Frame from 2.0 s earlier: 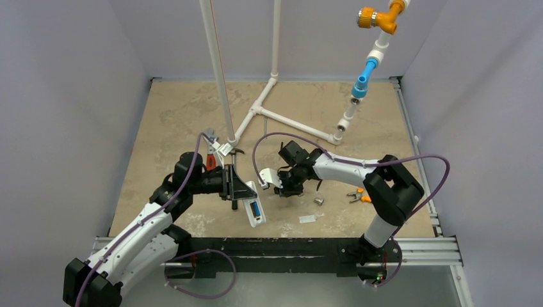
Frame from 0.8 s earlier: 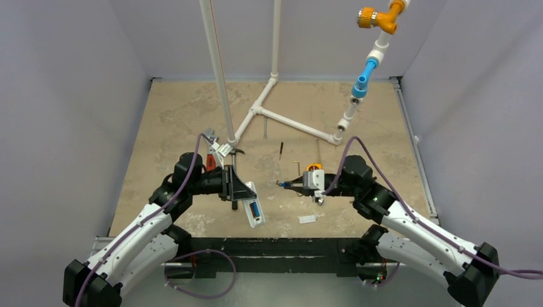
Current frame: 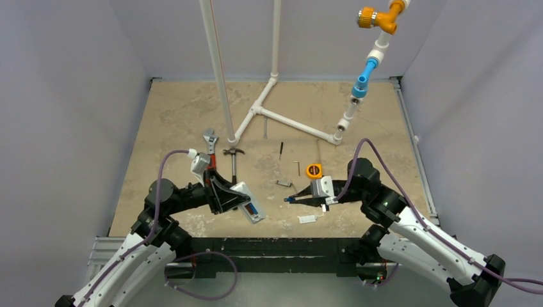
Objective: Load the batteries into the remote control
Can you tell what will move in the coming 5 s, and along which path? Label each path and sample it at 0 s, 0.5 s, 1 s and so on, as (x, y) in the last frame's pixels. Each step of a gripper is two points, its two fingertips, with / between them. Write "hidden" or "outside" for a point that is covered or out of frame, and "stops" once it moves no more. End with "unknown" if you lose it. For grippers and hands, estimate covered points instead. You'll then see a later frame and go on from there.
white remote control: (248, 203) (251, 199) (255, 195) (256, 193) (263, 187) (261, 186) (259, 187) (258, 187) (257, 187) (257, 188) (259, 192)
blue battery: (289, 200) (292, 190) (296, 179) (295, 184) (293, 169) (280, 183) (268, 187) (261, 189) (260, 189) hidden hidden
robot's left gripper: (249, 192)/(250, 195) (249, 191)/(249, 195) (254, 183)/(254, 185) (255, 182)/(255, 185) (260, 176)/(260, 176) (257, 175)/(258, 175) (255, 178)/(256, 177) (255, 178)/(256, 177) (255, 178)/(256, 177) (255, 178)/(256, 177) (257, 182)/(258, 181)
robot's right gripper: (290, 200)/(289, 198) (292, 190)/(292, 188) (297, 175)/(298, 173) (297, 186)/(298, 184) (294, 172)/(295, 171) (282, 185)/(284, 184) (270, 188)/(271, 187) (263, 194)/(265, 192) (262, 195)/(264, 192) (258, 197)/(266, 189) (271, 193)/(279, 180)

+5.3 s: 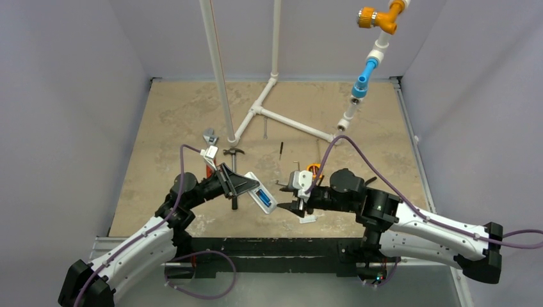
robot's right gripper: (277, 203)/(279, 190) (274, 208)/(273, 200) (270, 208)/(269, 200) (269, 207)/(268, 201) (267, 206)/(267, 201) (267, 206)/(267, 202) (267, 205)/(267, 202) (267, 205)/(266, 203) (264, 206)/(264, 204) (261, 202)/(261, 201) (263, 197)/(263, 192)

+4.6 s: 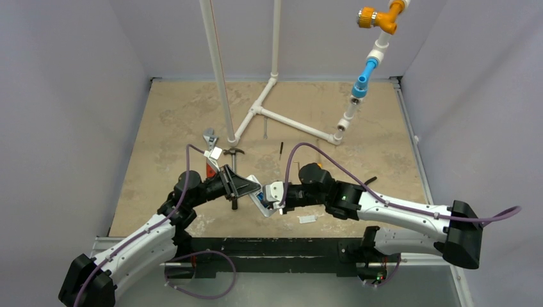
white battery cover: (307, 219) (307, 219) (307, 219) (307, 219) (307, 219) (307, 219) (307, 219) (305, 217) (300, 208) (297, 198) (292, 191)
robot's right gripper: (261, 202)/(260, 201) (266, 195)/(266, 187) (278, 180)/(286, 171) (293, 180)/(304, 174) (308, 182)/(320, 180) (312, 202)/(322, 201) (313, 216)/(318, 215) (313, 217)/(315, 217) (306, 207)/(307, 207) (304, 201)/(305, 201) (298, 192)/(299, 192)

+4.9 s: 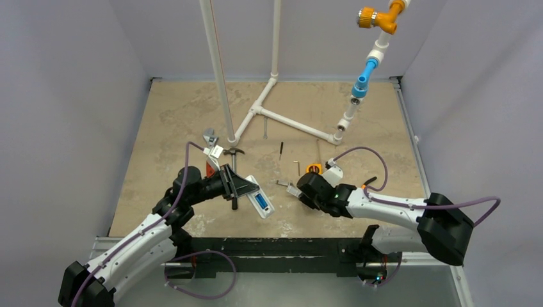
robot's right gripper: (301, 195)/(301, 195) (298, 190)/(299, 191) (298, 188)/(302, 190) (283, 186)/(290, 185) (284, 190)/(291, 188) (285, 193)/(291, 191) stops

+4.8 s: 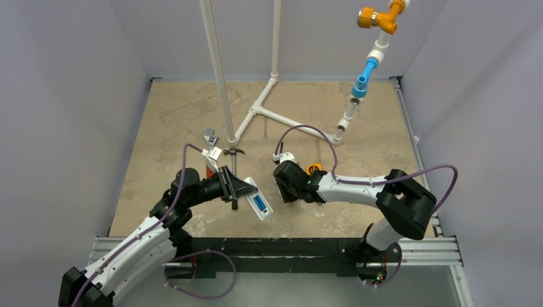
robot's right gripper: (284, 196)/(289, 194) (283, 198)/(288, 196) (283, 200)/(286, 198) (283, 199)/(286, 197) (288, 202)/(289, 202) (288, 206)/(292, 203) (276, 214)/(283, 201) (275, 210)/(280, 201) (276, 208)/(278, 205) (287, 205)/(290, 202) (288, 202)/(292, 201)

